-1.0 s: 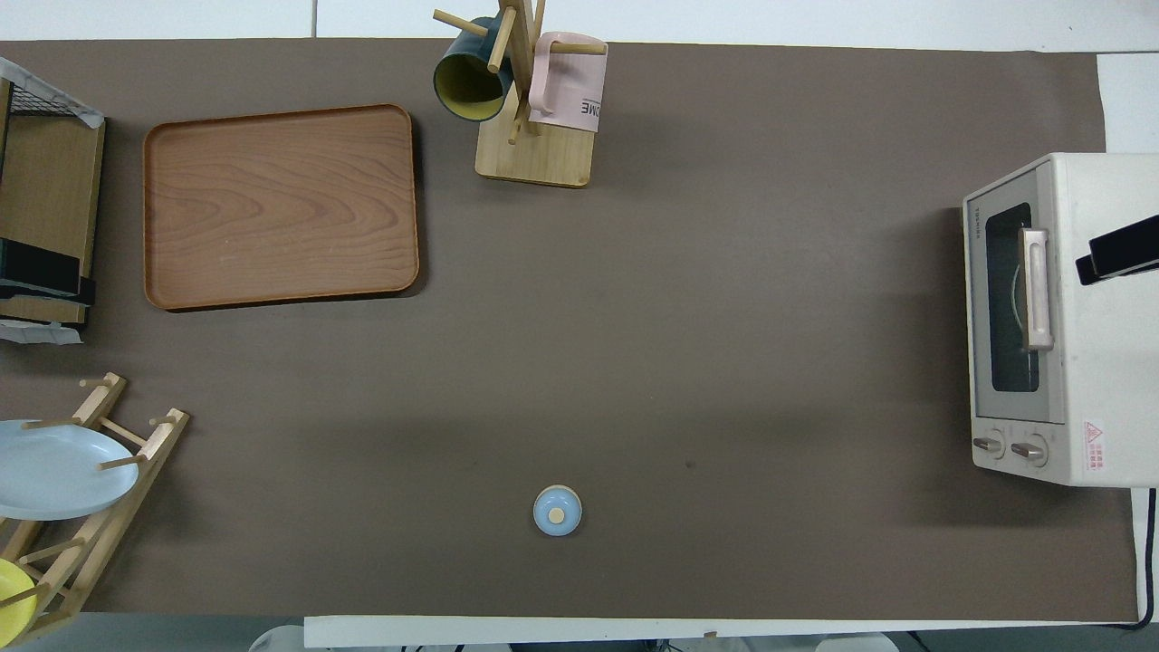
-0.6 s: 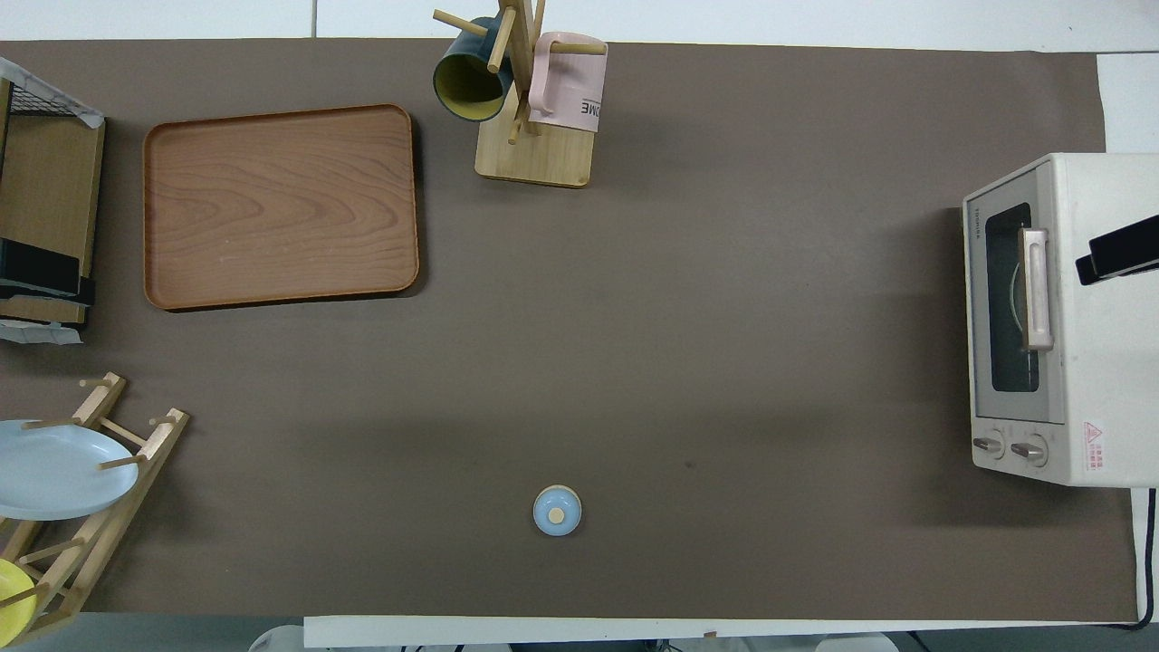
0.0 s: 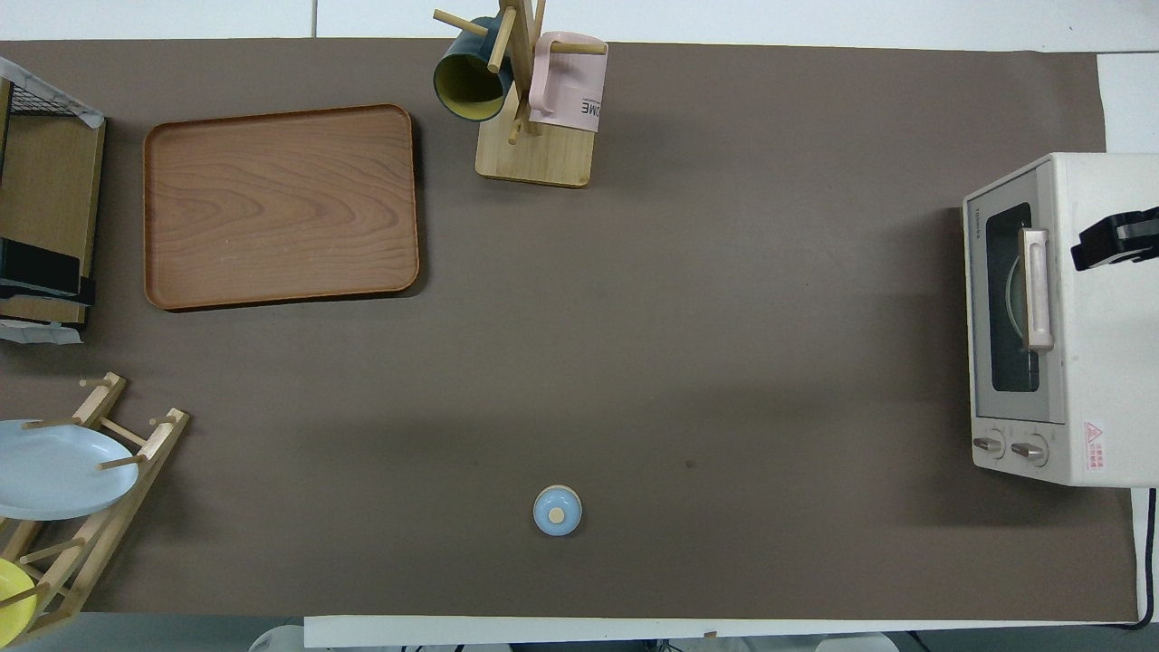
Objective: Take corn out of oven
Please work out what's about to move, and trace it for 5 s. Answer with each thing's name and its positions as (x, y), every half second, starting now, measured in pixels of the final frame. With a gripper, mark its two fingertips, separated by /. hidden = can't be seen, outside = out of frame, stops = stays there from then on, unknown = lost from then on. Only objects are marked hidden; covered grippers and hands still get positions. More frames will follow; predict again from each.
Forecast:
oven door with glass window: (1012, 295) (1012, 295) (1012, 295) (1012, 295) (1006, 295) (976, 297) (927, 304) (911, 308) stops
robot's right gripper: (1139, 250)/(1084, 259) (1038, 265)/(1037, 265) (1032, 273)/(1031, 274) (1035, 275)/(1034, 275) (1021, 275)/(1020, 275) (951, 278)/(950, 278) (868, 289)/(867, 289) (837, 290)/(836, 290) (872, 279)/(842, 279) (979, 297)/(917, 289) (962, 298)/(917, 296)

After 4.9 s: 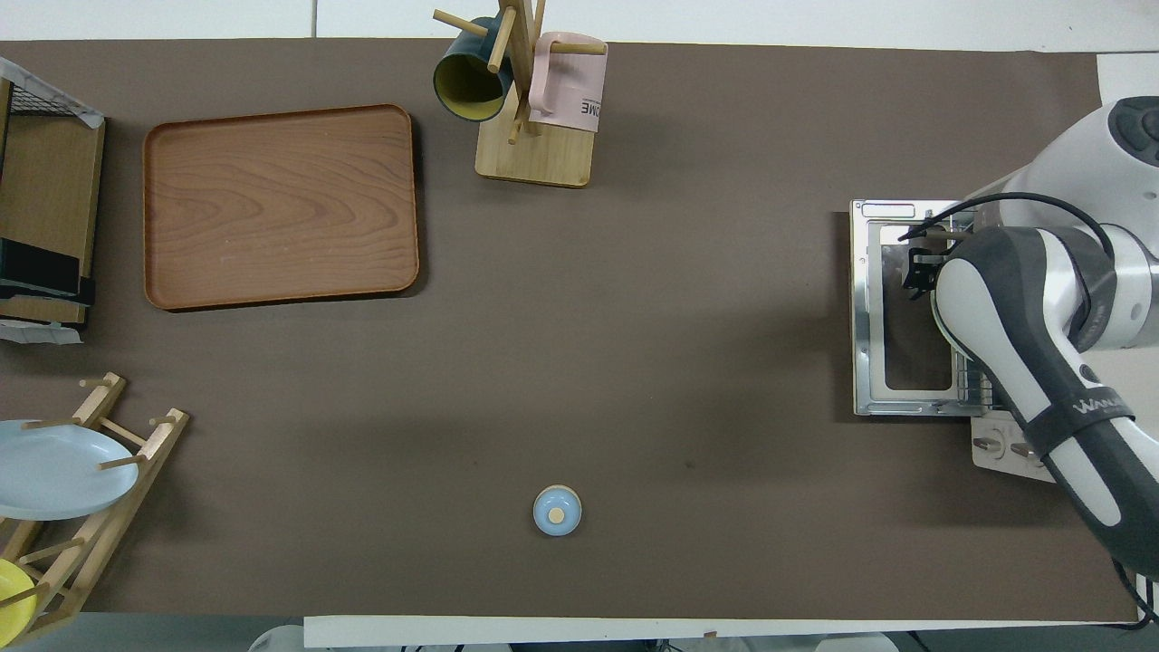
oven door with glass window: (911, 308) (911, 308) (911, 308) (911, 308) (911, 308) (911, 308) (911, 308) (911, 308) (911, 308) (913, 307) (942, 302)
light green plate: (1003, 297) hidden hidden (704, 299) (626, 316) (570, 328) stops
yellow corn cob: hidden hidden hidden (717, 302) (635, 318) (573, 328) (569, 328) (569, 328) (571, 327) (472, 278) (271, 207)
robot's left gripper: (81, 292)/outside (81, 292)/outside (81, 292)/outside (81, 292)/outside (79, 294)/outside (73, 318)/outside (236, 342)/(146, 357) (537, 326)/(473, 348) (587, 309)/(536, 331) (485, 262)/(449, 276) (281, 193)/(245, 203)
robot's right gripper: (963, 298)/(916, 294) (963, 299)/(924, 300) (915, 290)/(914, 290) (711, 297)/(710, 298) (526, 320)/(524, 320) (517, 318)/(494, 314) (666, 230)/(620, 224) (827, 286)/(825, 286) (849, 302)/(848, 302) (850, 301)/(849, 301) (893, 291)/(893, 291)

